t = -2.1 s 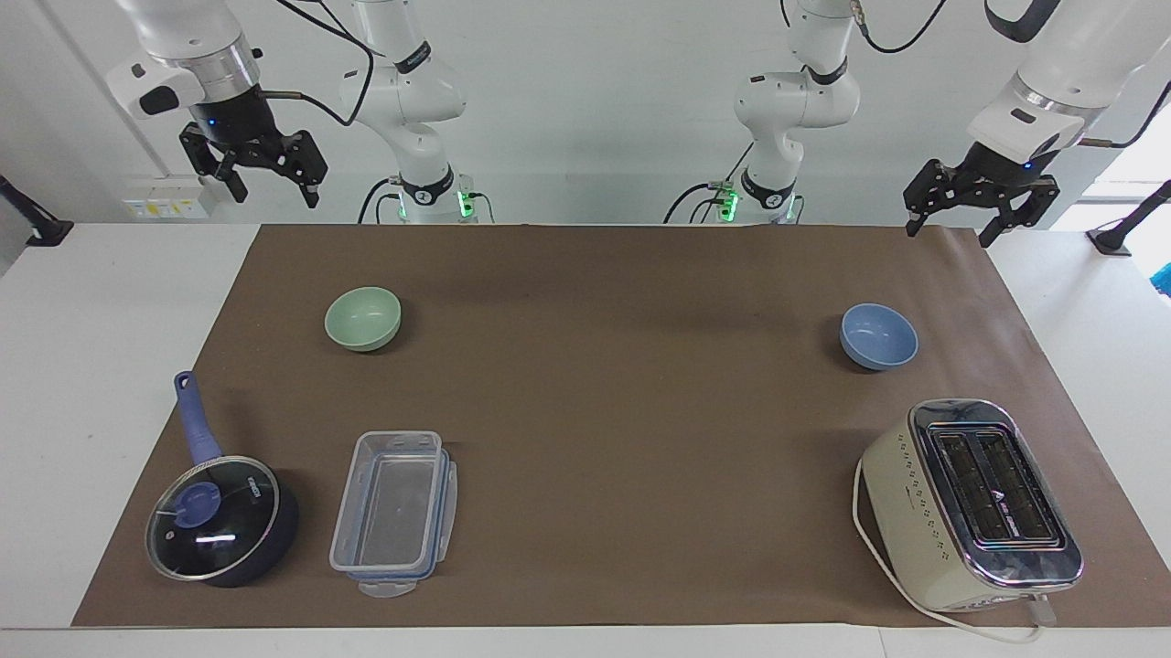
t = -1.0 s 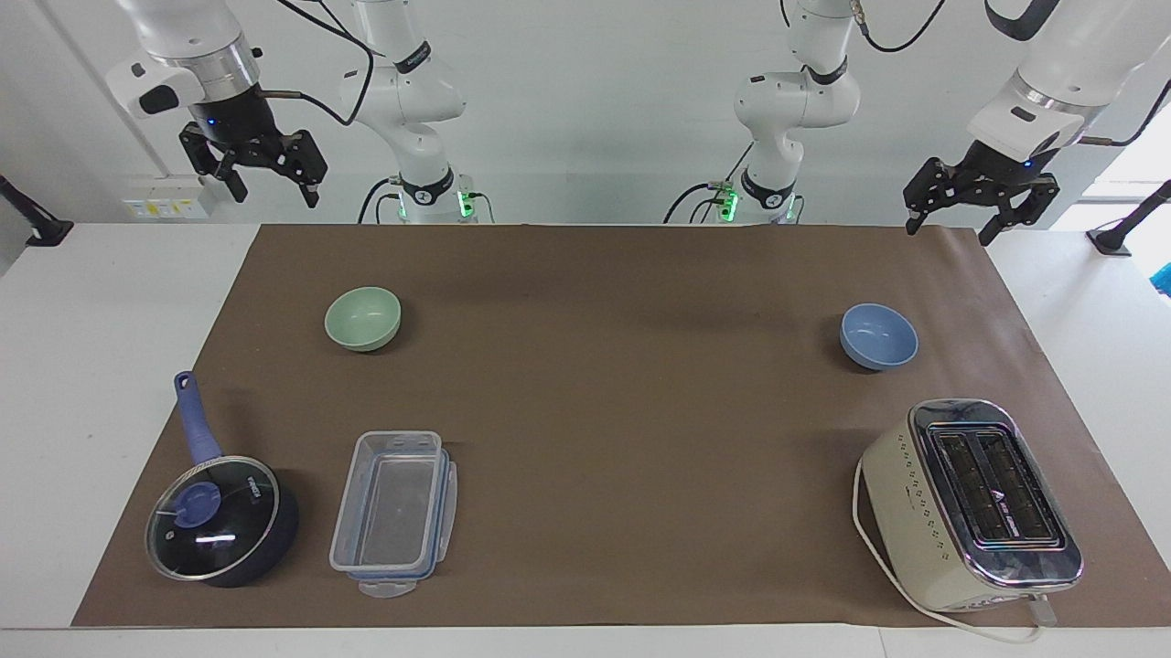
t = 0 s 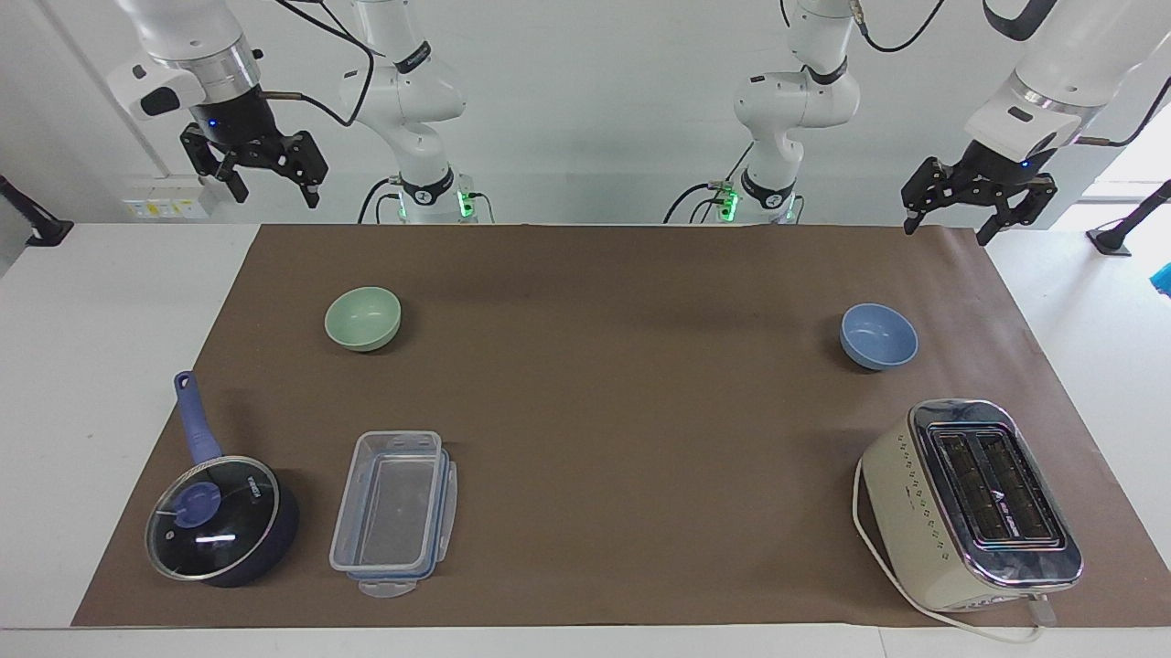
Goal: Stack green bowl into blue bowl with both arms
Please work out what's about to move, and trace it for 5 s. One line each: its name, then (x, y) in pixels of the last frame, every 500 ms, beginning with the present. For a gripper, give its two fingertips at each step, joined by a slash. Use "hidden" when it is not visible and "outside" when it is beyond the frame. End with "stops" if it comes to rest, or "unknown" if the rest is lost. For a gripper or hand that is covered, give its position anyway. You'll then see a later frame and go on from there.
robot's left gripper: (913, 230)/(981, 239) (913, 230)/(981, 239) (913, 230)/(980, 239) (913, 229)/(980, 239) (910, 230)/(977, 239) (915, 248)/(977, 258) (929, 285)/(985, 297) (908, 320)/(955, 333) (887, 333)/(925, 344) (898, 339)/(908, 342) (907, 338)/(909, 338)

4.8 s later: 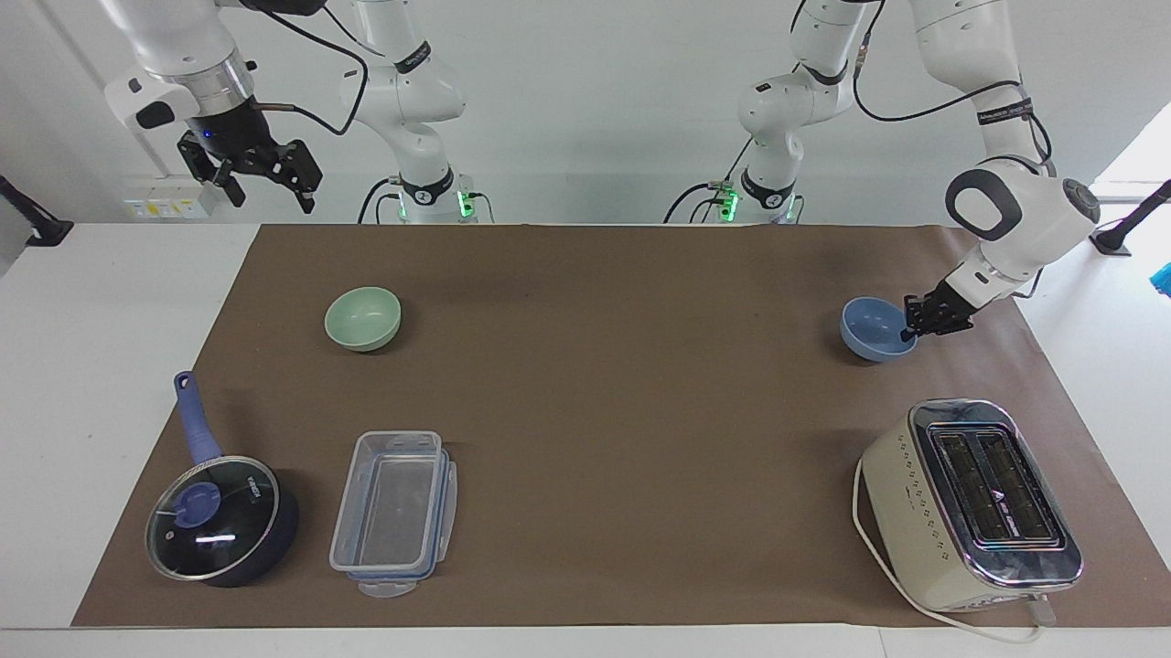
blue bowl: (878, 329) (858, 315) (752, 307) (677, 314) (622, 321) stops
robot's left gripper: (907, 340)/(909, 340) (888, 328)/(890, 329) (785, 321)/(787, 321) (673, 330)/(675, 330) (650, 330)/(653, 330) (640, 331)/(679, 336) (742, 300)/(798, 308) (839, 271)/(904, 279) (869, 269)/(936, 275) (862, 264)/(925, 270) (862, 264)/(926, 270)
robot's right gripper: (242, 202)/(307, 208) (242, 203)/(306, 209) (242, 203)/(306, 209) (242, 203)/(306, 209) (242, 205)/(306, 211) (247, 233)/(308, 239) (256, 263)/(314, 268) (275, 301)/(327, 303) (295, 310)/(344, 309) (309, 317)/(347, 315) (322, 322)/(344, 321)

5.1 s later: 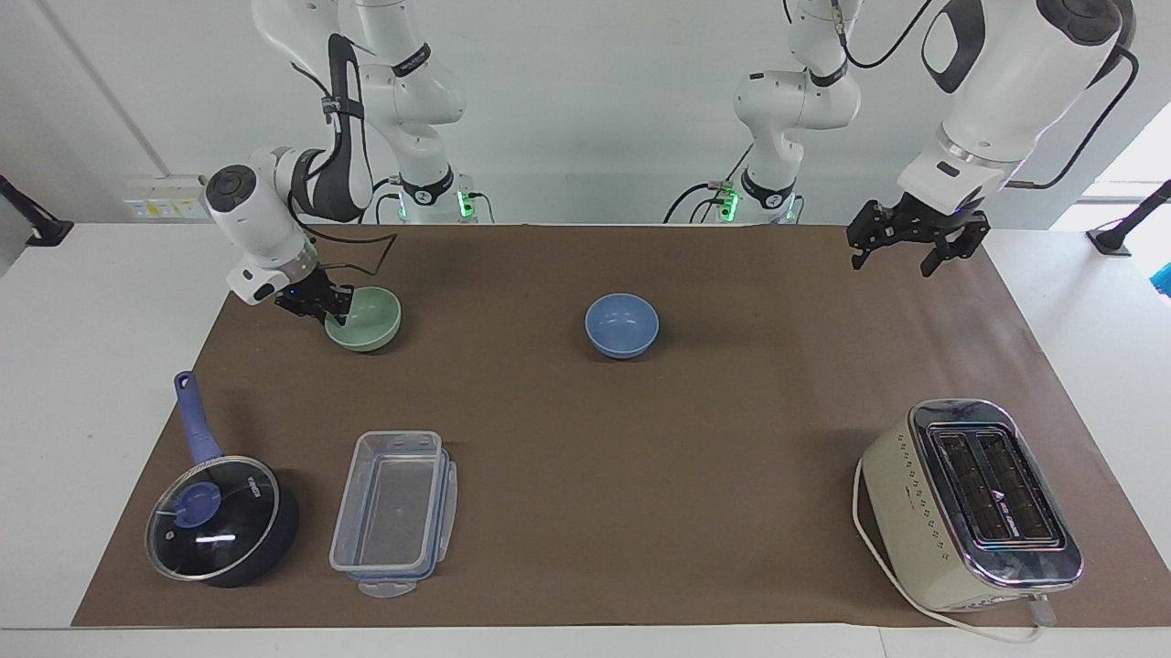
green bowl: (362, 318) (362, 311) (362, 286) (422, 279) (485, 270) (538, 275) (575, 276) (616, 288) (624, 302) (623, 313) (622, 318)
robot's right gripper: (325, 323)/(343, 322) (328, 314)/(330, 314) (327, 291)/(330, 291) (383, 282)/(386, 282) (447, 271)/(449, 271) (505, 275)/(508, 275) (537, 278)/(539, 278) (585, 288)/(587, 288) (588, 304)/(590, 304) (588, 312)/(590, 312) (583, 312)/(595, 312)

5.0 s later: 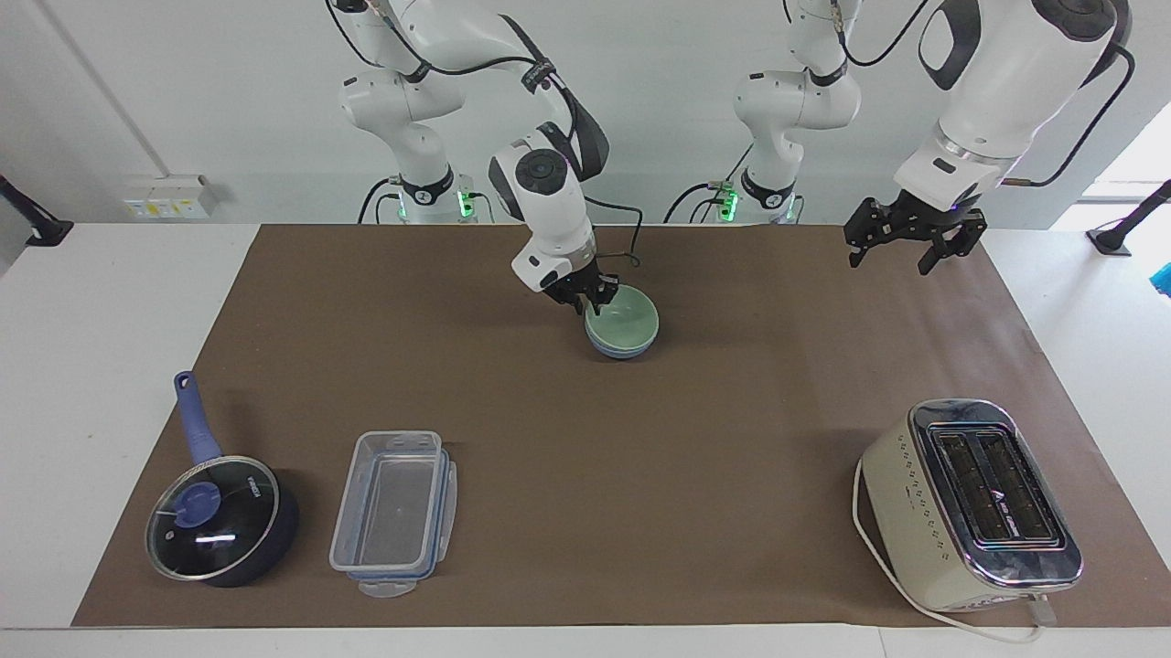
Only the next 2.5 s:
robot's right gripper: (581, 312)/(596, 312) (534, 305)/(584, 307) (463, 293)/(518, 299) (381, 267)/(442, 274) (342, 243)/(405, 251) (266, 207)/(328, 219)

